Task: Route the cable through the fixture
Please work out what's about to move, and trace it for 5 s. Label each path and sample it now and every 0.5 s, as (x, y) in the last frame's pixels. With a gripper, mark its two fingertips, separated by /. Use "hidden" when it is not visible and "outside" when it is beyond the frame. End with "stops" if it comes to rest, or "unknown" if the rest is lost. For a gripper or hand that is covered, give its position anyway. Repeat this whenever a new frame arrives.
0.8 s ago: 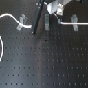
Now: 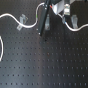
white cable with colored marks: (37, 16) (38, 16) (38, 17) stops
robot gripper: (64, 23)/(64, 21) (69, 20)/(70, 18) (73, 19)/(73, 16) (76, 17)/(76, 15) (76, 17)/(76, 15) (75, 17)/(76, 15) (74, 18)/(74, 15) (72, 18)/(73, 16) (72, 19)/(72, 17) (71, 20)/(72, 17) (71, 20)/(72, 18)

